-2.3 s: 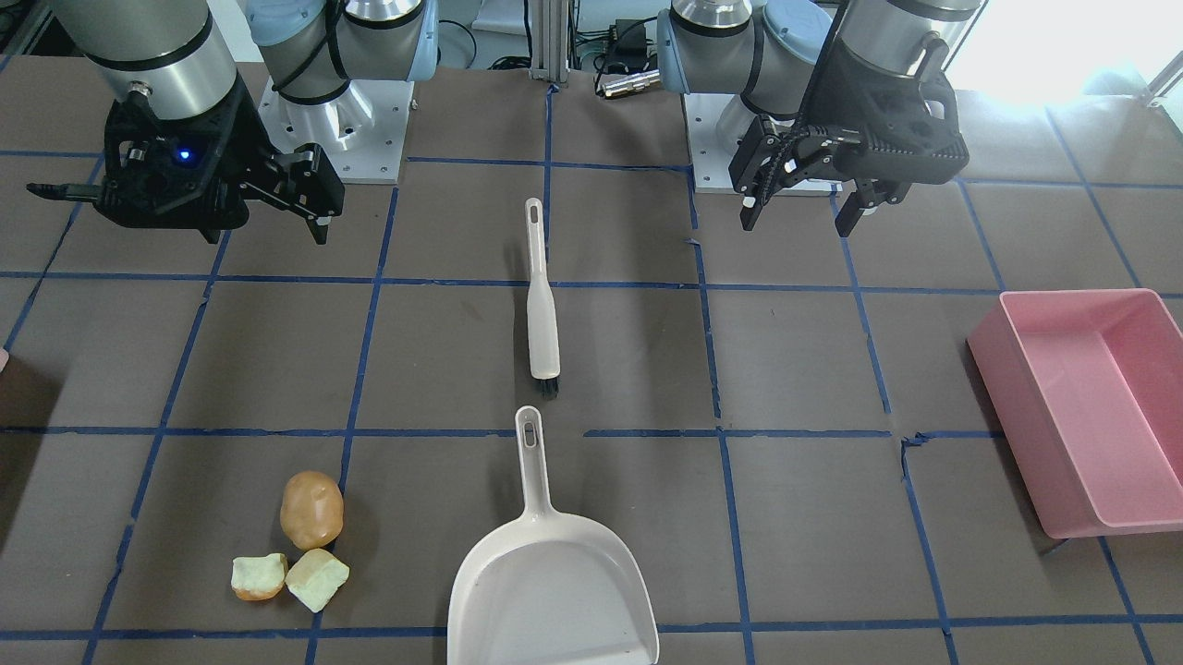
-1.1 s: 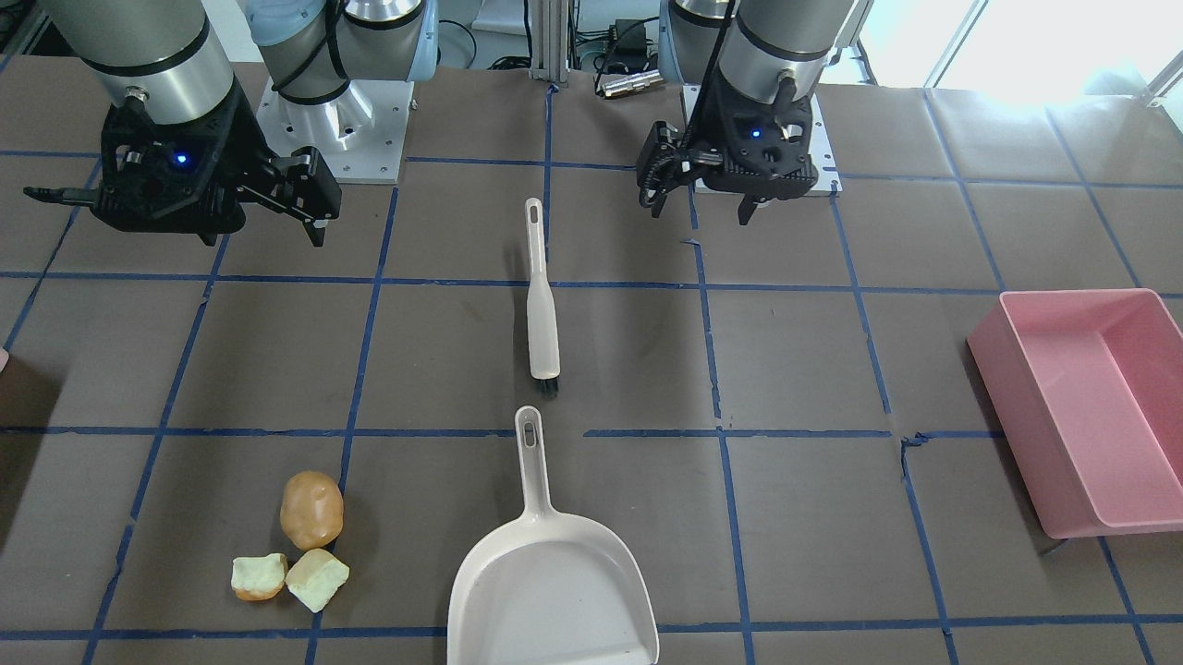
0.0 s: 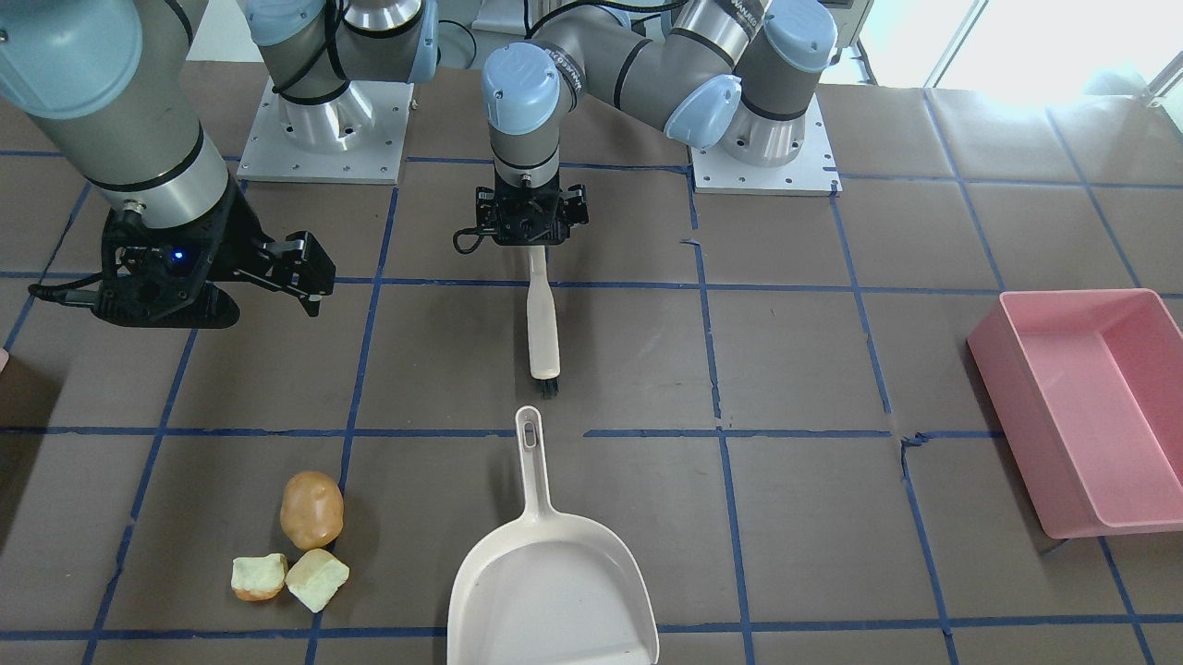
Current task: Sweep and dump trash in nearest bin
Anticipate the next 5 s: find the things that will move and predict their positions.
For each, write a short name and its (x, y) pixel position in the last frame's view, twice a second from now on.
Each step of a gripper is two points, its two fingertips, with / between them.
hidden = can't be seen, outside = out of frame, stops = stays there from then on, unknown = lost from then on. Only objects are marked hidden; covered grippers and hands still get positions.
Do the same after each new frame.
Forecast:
white hand brush: (542, 308) (542, 308) (542, 308) (537, 308) (544, 307) (577, 300) (613, 294) (721, 304) (746, 306) stops
robot's left gripper: (565, 232)/(506, 234) (560, 234)/(509, 235) (553, 235)/(514, 235) (550, 235)/(518, 235) (542, 236)/(525, 236) (555, 222)/(537, 223) (602, 201)/(582, 202) (700, 191)/(676, 192) (751, 193)/(725, 191) stops
robot's right gripper: (313, 309)/(218, 307) (313, 325)/(217, 324) (312, 327)/(216, 326) (313, 327)/(216, 327) (314, 328)/(218, 327) (305, 330)/(208, 328) (287, 349)/(189, 346) (322, 372)/(224, 373) (428, 402)/(339, 413) (521, 424)/(442, 432) (559, 441)/(485, 447)

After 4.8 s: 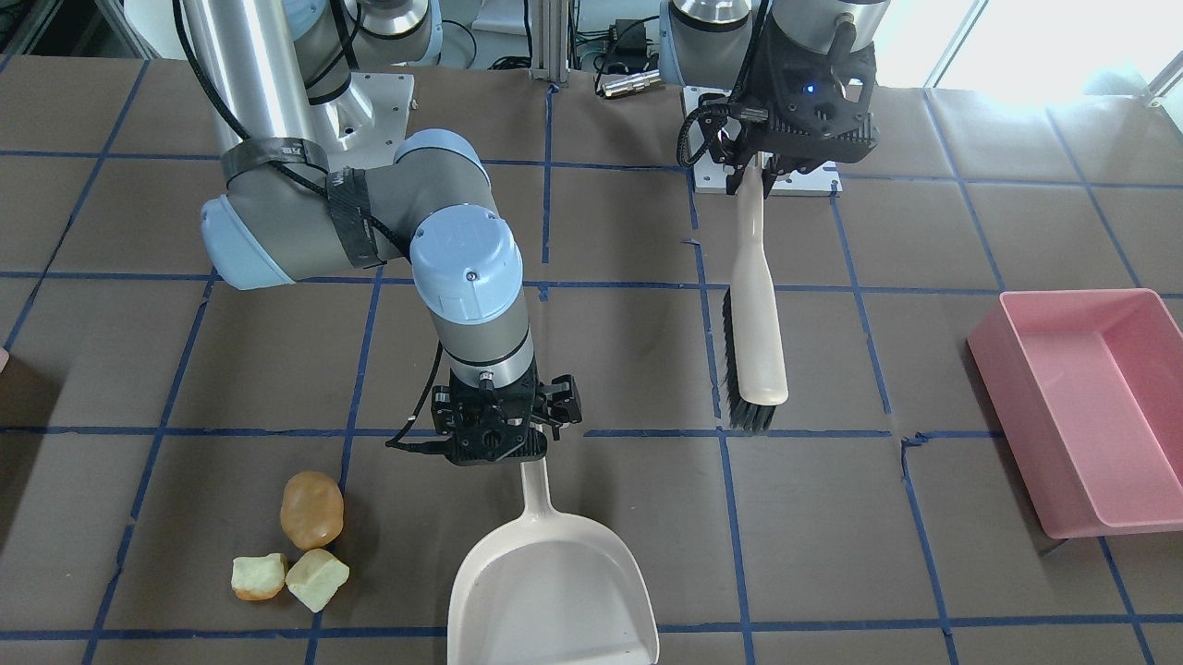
white dustpan: (551, 582) (551, 582) (551, 582) (547, 582) (539, 582) (510, 580) (375, 565) (240, 551) (147, 538) (144, 526) (141, 516)
robot's right gripper: (554, 435)/(478, 441) (568, 446)/(496, 453) (565, 437)/(501, 444) (550, 441)/(515, 445) (545, 439)/(519, 442) (506, 433)/(479, 438) (344, 420)/(314, 432) (123, 411)/(91, 430) outside outside outside

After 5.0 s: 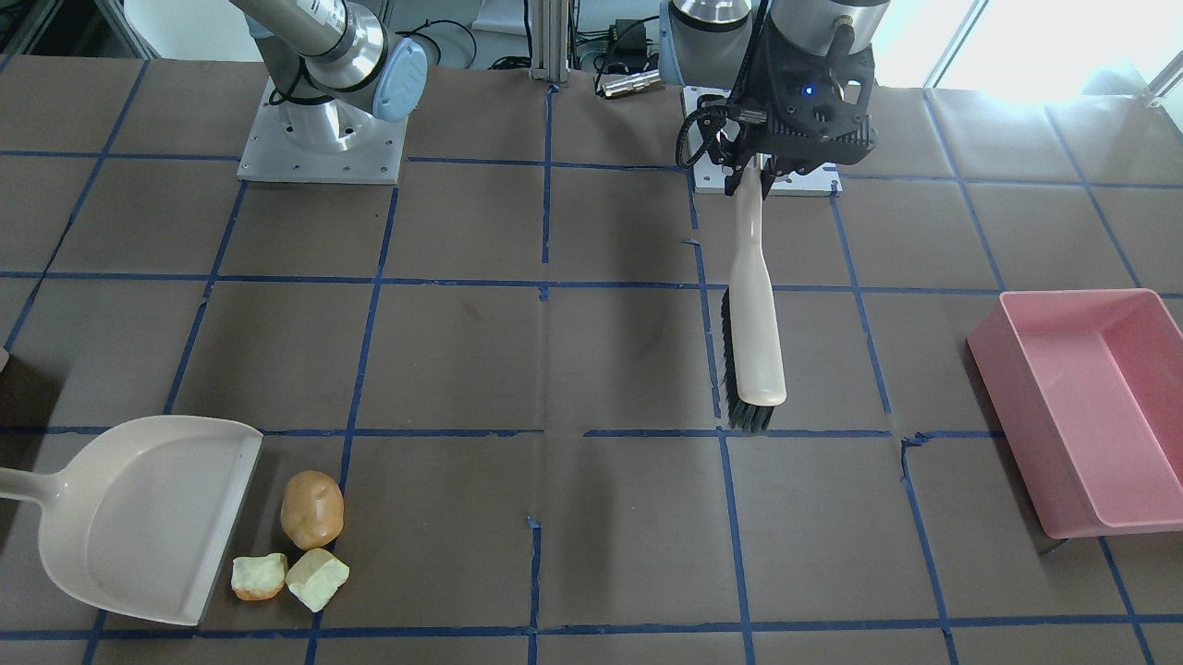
white hand brush: (752, 307) (752, 308) (690, 327) (618, 348) (535, 406) (450, 469) (401, 493) (375, 487) (349, 478) (318, 469) (267, 456)
white dustpan: (140, 515) (155, 523) (153, 533) (148, 542) (154, 544) stops
brown potato: (312, 508) (312, 508) (312, 508) (312, 508) (312, 508) (312, 508) (312, 508) (309, 509) (301, 512) (283, 517) (224, 539)
robot's left gripper: (754, 194)/(729, 192) (753, 195)/(728, 192) (740, 200)/(715, 198) (635, 238)/(610, 237) (505, 303)/(482, 305) (397, 368)/(374, 376) (362, 390)/(341, 399) (344, 379)/(323, 387) (329, 364)/(309, 371) (307, 376)/(286, 382) (278, 385)/(256, 387)

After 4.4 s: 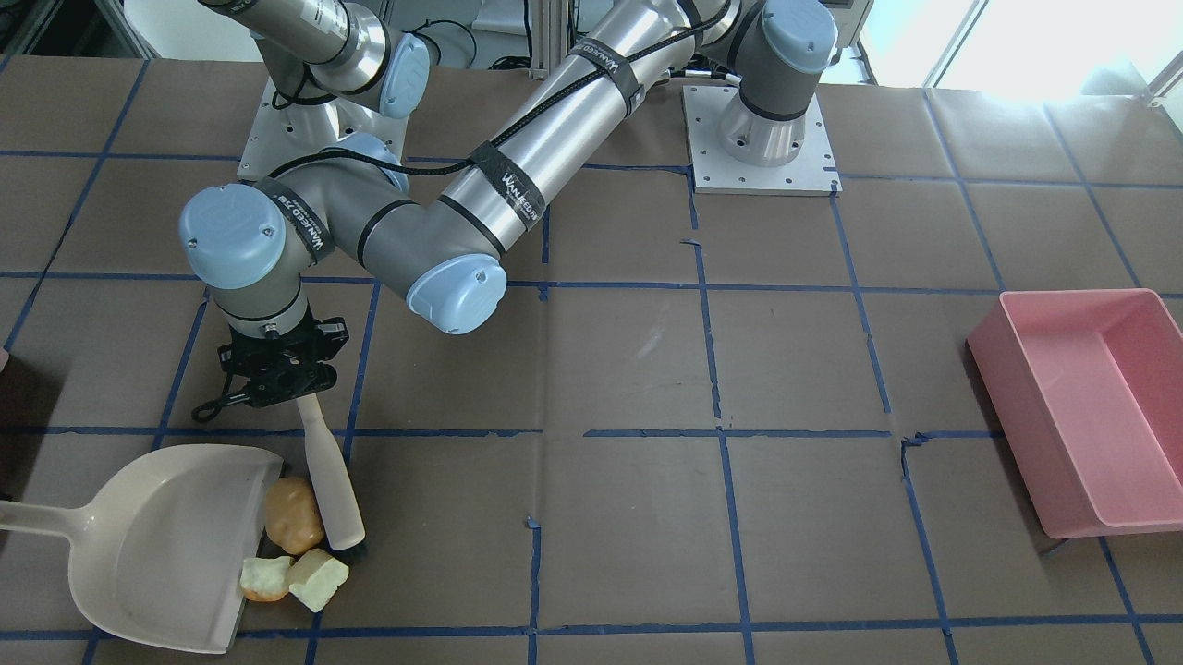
white hand brush: (327, 471) (276, 458) (225, 445) (221, 461) (277, 516) (317, 565) (348, 610) (284, 547) (220, 483) (209, 466) (220, 463)
brown potato: (294, 514) (235, 535) (176, 557) (149, 572) (166, 578) (173, 578) (177, 575) (157, 580) (138, 586) stops
pale bread chunk: (266, 578) (263, 581) (259, 584) (256, 587) (255, 589) (255, 589) (254, 588) (218, 542) (181, 496) stops
pale bread chunk: (316, 578) (311, 585) (306, 591) (303, 595) (303, 595) (303, 595) (302, 594) (236, 570) (170, 546) (155, 541) (157, 543)
robot's left gripper: (311, 372)/(290, 377) (283, 388)/(261, 391) (262, 367)/(241, 364) (265, 337)/(246, 332) (309, 391)/(286, 389) (384, 479)/(360, 480) (386, 477)/(364, 476) (332, 433)/(311, 428) (276, 375)/(256, 369) (270, 364)/(250, 357) (285, 363)/(265, 356)

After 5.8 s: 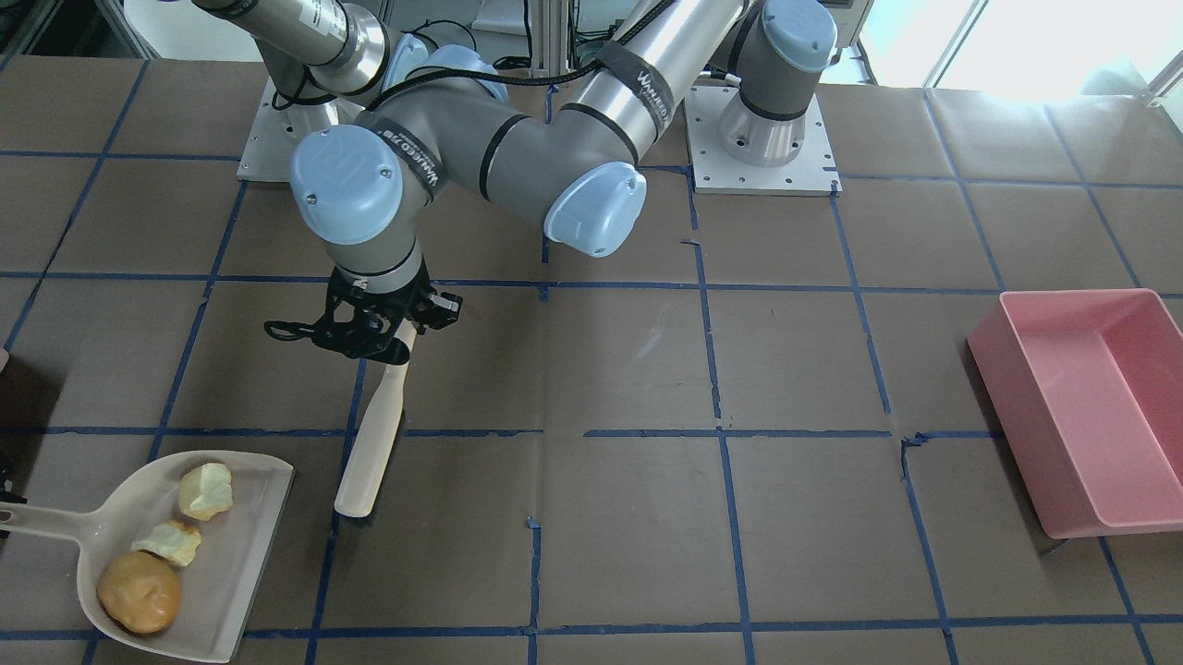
white hand brush: (373, 432) (449, 387) (524, 341) (549, 329) (555, 330) (553, 332) (550, 333) stops
white dustpan: (174, 552) (118, 545) (62, 538) hidden hidden hidden hidden hidden hidden hidden hidden
brown potato: (140, 591) (79, 585) (17, 578) hidden hidden hidden hidden hidden hidden hidden hidden
pale bread chunk: (205, 490) (157, 483) (109, 477) hidden hidden hidden hidden hidden hidden hidden hidden
pale bread chunk: (168, 543) (110, 536) (51, 529) hidden hidden hidden hidden hidden hidden hidden hidden
robot's left gripper: (423, 326)/(402, 321) (515, 286)/(496, 283) (561, 251)/(544, 248) (564, 249)/(547, 248) (563, 249)/(545, 248) (555, 255)/(537, 255) (555, 258)/(537, 258) stops
robot's right gripper: (11, 508)/outside outside outside outside outside outside outside outside outside outside outside

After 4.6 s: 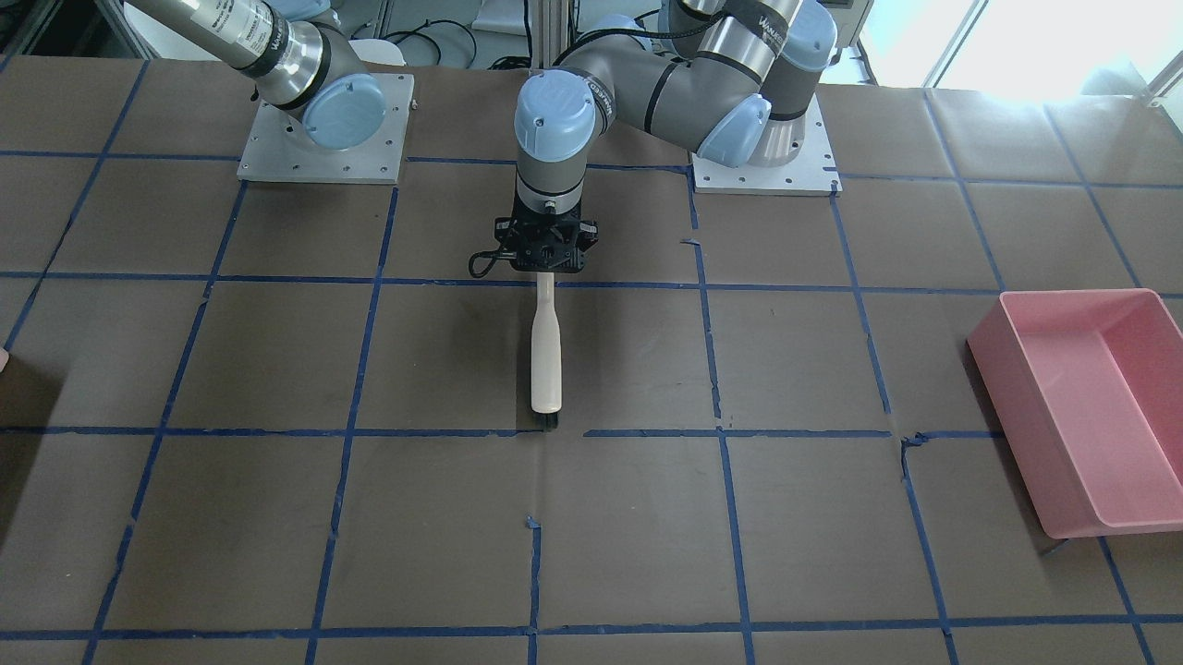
white dustpan: hidden hidden hidden hidden hidden (17, 500) (72, 558) (188, 570) (303, 581) (414, 591) (506, 593)
robot's left gripper: (553, 264)/(535, 263) (555, 265)/(535, 264) (559, 265)/(530, 264) (564, 266)/(524, 264) (576, 285)/(523, 282) (645, 284)/(578, 281) (764, 251)/(682, 246) (781, 239)/(694, 232) (797, 257)/(707, 242) stops
robot's right gripper: outside outside outside outside outside outside outside (90, 443)/(53, 461) (259, 445)/(226, 457) (396, 438)/(366, 445) (485, 447)/(458, 452)

